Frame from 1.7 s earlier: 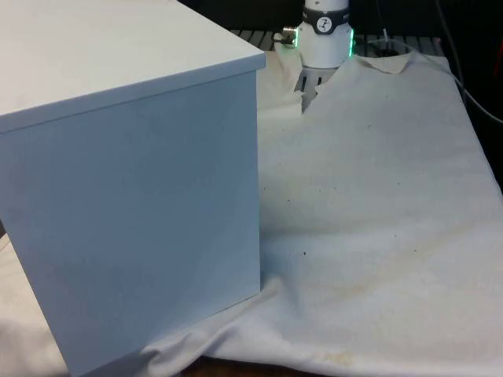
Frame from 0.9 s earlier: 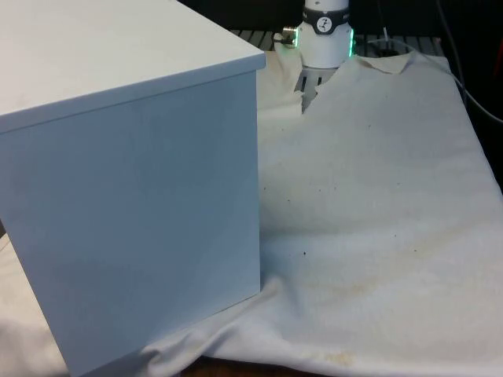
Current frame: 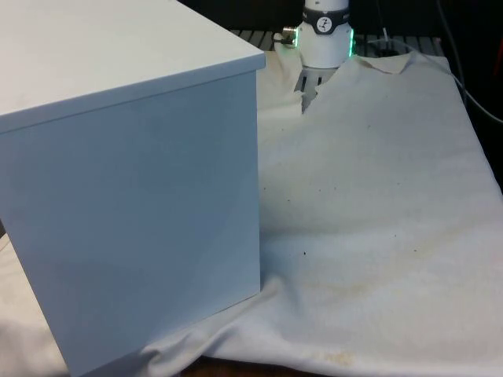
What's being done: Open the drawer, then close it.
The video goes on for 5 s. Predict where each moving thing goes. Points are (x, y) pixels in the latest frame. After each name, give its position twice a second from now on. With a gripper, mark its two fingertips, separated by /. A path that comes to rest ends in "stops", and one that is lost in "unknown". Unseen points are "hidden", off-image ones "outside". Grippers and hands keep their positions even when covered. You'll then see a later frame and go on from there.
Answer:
black robot gripper: outside outside (277, 23)/(332, 24) (271, 26)/(326, 29) (262, 30)/(316, 37) (252, 33)/(305, 43) (240, 33)/(292, 47) (229, 32)/(278, 50) (223, 36)/(270, 59) (217, 40)/(262, 67) (216, 46)/(254, 74)

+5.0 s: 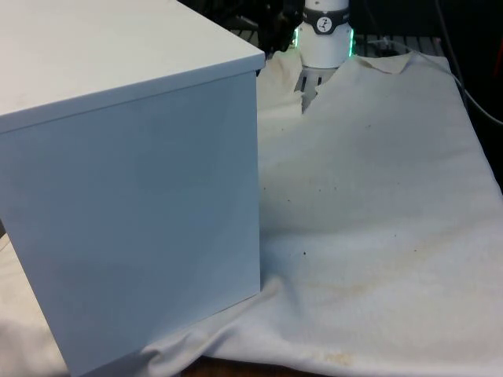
white drawer: hidden hidden hidden (224, 64) (247, 60) (267, 58) (281, 56) (284, 67) (281, 85) stops
black robot gripper: (216, 46)/(254, 74) (230, 46)/(257, 66) (244, 47)/(261, 59) (259, 46)/(267, 52) (279, 43)/(288, 49) (299, 41)/(307, 47) (312, 39)/(321, 45) (313, 35)/(332, 49) (306, 30)/(341, 57) (336, 46)/(369, 69) (340, 62)/(358, 75)

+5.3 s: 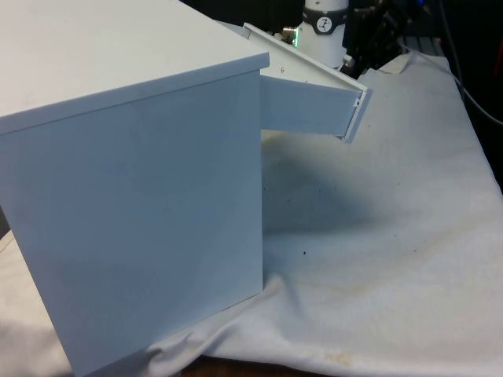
white drawer: (281, 85) (281, 85) (281, 85) (274, 79) (266, 72) (251, 65) (235, 60) (212, 64) (190, 69) hidden hidden
black robot gripper: (342, 72)/(351, 79) (328, 71)/(334, 75) (312, 67)/(318, 71) (297, 56)/(304, 60) (283, 45)/(289, 50) (272, 37)/(277, 42) (258, 31)/(264, 36) (235, 34)/(241, 39) (212, 38)/(218, 43) (202, 38)/(207, 42) (213, 34)/(218, 38)

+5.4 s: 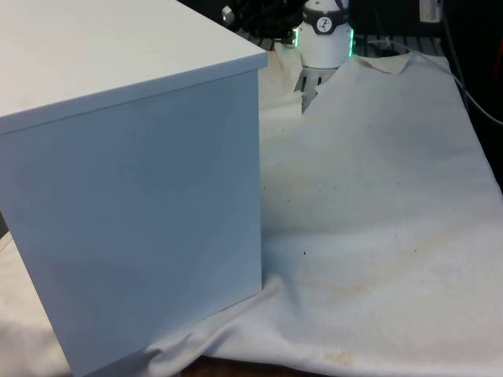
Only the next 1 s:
black robot gripper: (222, 31)/(227, 35) (244, 25)/(249, 30) (264, 21)/(269, 26)

